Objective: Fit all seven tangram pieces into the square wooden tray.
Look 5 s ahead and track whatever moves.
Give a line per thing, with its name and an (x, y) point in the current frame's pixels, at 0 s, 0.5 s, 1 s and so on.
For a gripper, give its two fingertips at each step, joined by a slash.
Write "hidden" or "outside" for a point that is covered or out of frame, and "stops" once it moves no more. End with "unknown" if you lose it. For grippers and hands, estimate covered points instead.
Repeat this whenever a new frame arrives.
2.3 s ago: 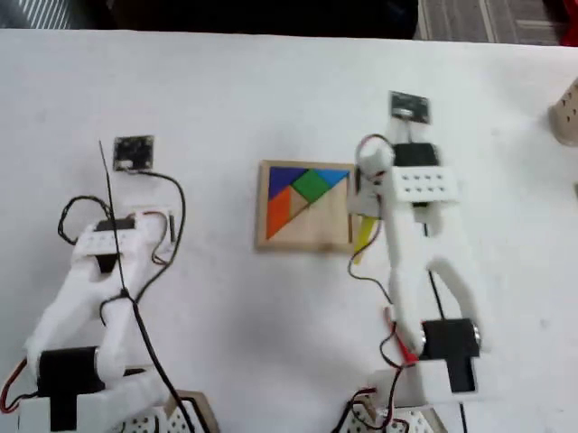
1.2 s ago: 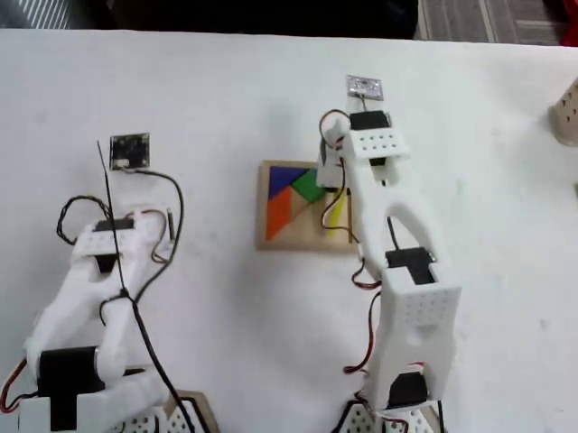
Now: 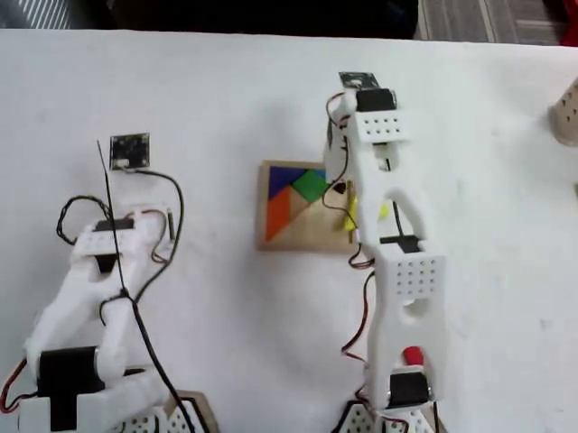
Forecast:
yellow triangle: (367, 203) (367, 203) (367, 203) (367, 203) (367, 201) (367, 194) (367, 186) (366, 182) (365, 192) (366, 200) (368, 203)
left gripper: (143, 235)/(159, 235) (196, 232)/(212, 235) (249, 228)/(266, 235) (309, 221)/(327, 233) (350, 213)/(370, 228) (314, 202)/(333, 214) (278, 191)/(295, 199) (247, 187)/(263, 193) (234, 212)/(250, 217) (226, 227)/(242, 232) (226, 227)/(242, 232)
right gripper: (340, 186)/(372, 186) (389, 208)/(416, 212) (438, 231)/(459, 237) (483, 257)/(499, 267) (512, 271)/(526, 283) (485, 239)/(501, 248) (458, 206)/(475, 213) (429, 178)/(448, 183) (393, 168)/(412, 172) (369, 161)/(388, 163) (376, 169)/(393, 171)

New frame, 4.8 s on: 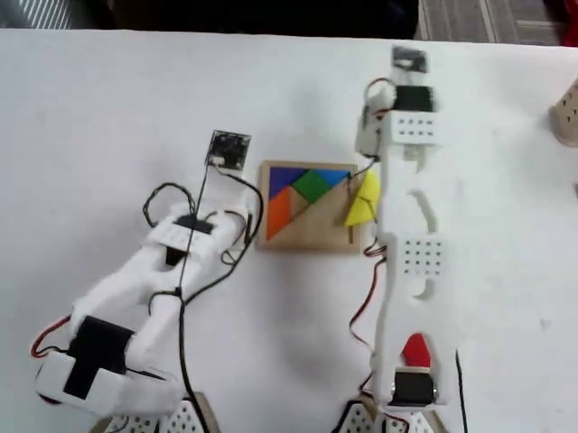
yellow triangle: (368, 203) (368, 203) (363, 207) (347, 223) (347, 223) (347, 223) (347, 223) (341, 227) (334, 232) (330, 235) (330, 235)
left gripper: (226, 227)/(242, 232) (226, 227)/(242, 232) (226, 227)/(242, 232) (226, 227)/(242, 232) (226, 217)/(242, 221) (302, 215)/(319, 224) (330, 214)/(346, 225) (326, 213)/(341, 223) (317, 212)/(332, 222) (298, 204)/(313, 212) (261, 184)/(277, 189)
right gripper: (367, 159)/(385, 161) (390, 183)/(406, 186) (380, 196)/(396, 198) (355, 198)/(371, 199) (394, 202)/(410, 205) (418, 246)/(435, 250) (422, 261)/(438, 264) stops

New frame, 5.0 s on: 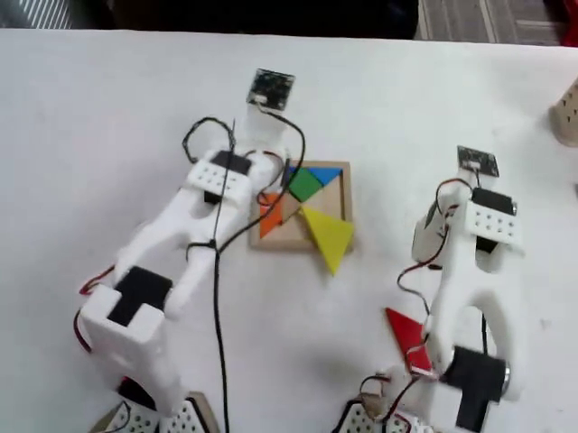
yellow triangle: (330, 235) (330, 235) (330, 235) (318, 229) (317, 227) (317, 226) (315, 225) (312, 225) (310, 226) (306, 226) (303, 226)
left gripper: (261, 184)/(277, 189) (250, 200)/(266, 205) stops
right gripper: (422, 261)/(438, 264) (322, 279)/(338, 274) (320, 280)/(336, 275) (336, 266)/(353, 263) (341, 251)/(357, 249) (348, 250)/(364, 249) (352, 249)/(368, 249) (352, 235)/(368, 234) (341, 228)/(357, 227) (355, 230)/(371, 229) (385, 240)/(402, 240)

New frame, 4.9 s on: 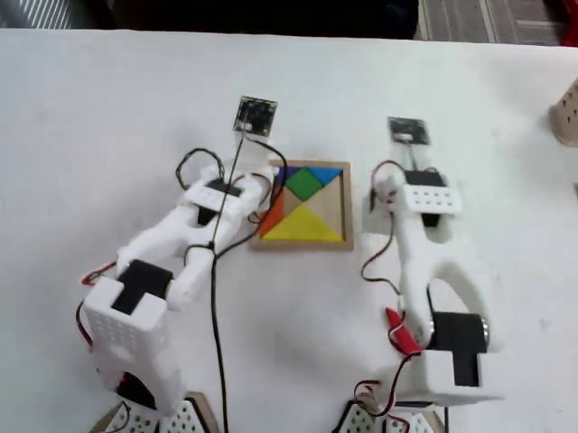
red triangle: (415, 340) (415, 340) (415, 340) (415, 340) (415, 340) (415, 340) (414, 328) (411, 322) (410, 321) (412, 319) (414, 315)
left gripper: (251, 203)/(267, 207) (242, 192)/(258, 197) (215, 200)/(231, 205) (199, 208)/(215, 212) (182, 216)/(199, 219) stops
right gripper: (372, 232)/(388, 232) (438, 271)/(454, 275) (415, 315)/(433, 315) (410, 331)/(428, 327) (405, 346)/(423, 338) (412, 361)/(429, 353) (406, 351)/(424, 341) (404, 347)/(421, 337) (402, 345)/(419, 335) (406, 333)/(423, 324) (411, 318)/(428, 310)

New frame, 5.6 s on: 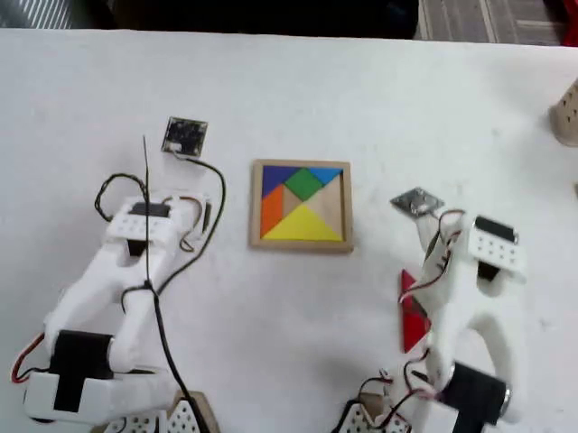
red triangle: (416, 311) (421, 295) (431, 258) (435, 250) (437, 250) (439, 250) (438, 248) (436, 247) (432, 246) (434, 234) (437, 223)
right gripper: (417, 300)/(433, 293) (408, 304)/(424, 298) (419, 267)/(435, 262) (419, 259)/(436, 256) (416, 261)/(434, 260) (413, 260)/(433, 261) (414, 251)/(433, 253) (415, 243)/(433, 244) (419, 241)/(436, 243) (426, 239)/(442, 241) (428, 232)/(445, 235)

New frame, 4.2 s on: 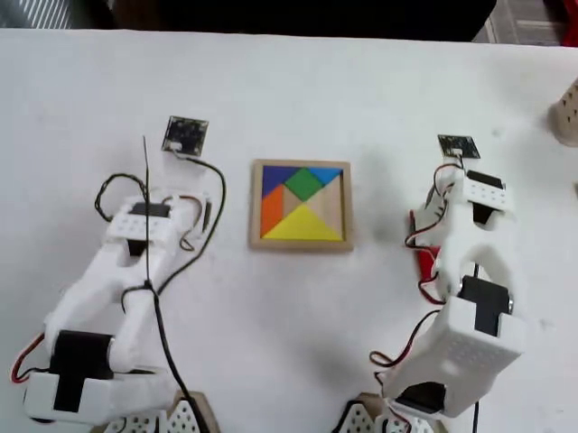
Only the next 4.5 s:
red triangle: (430, 245) (436, 226) (437, 220) (439, 214) (439, 213) (439, 213) (437, 213) (428, 212) (419, 209) (415, 207)
right gripper: (422, 241)/(438, 243) (428, 237)/(444, 240) (428, 228)/(445, 232) (429, 219)/(445, 224) (451, 188)/(467, 193) (454, 195)/(470, 201) (436, 204)/(452, 209) (421, 204)/(437, 209) (408, 203)/(425, 207) (402, 203)/(418, 207)

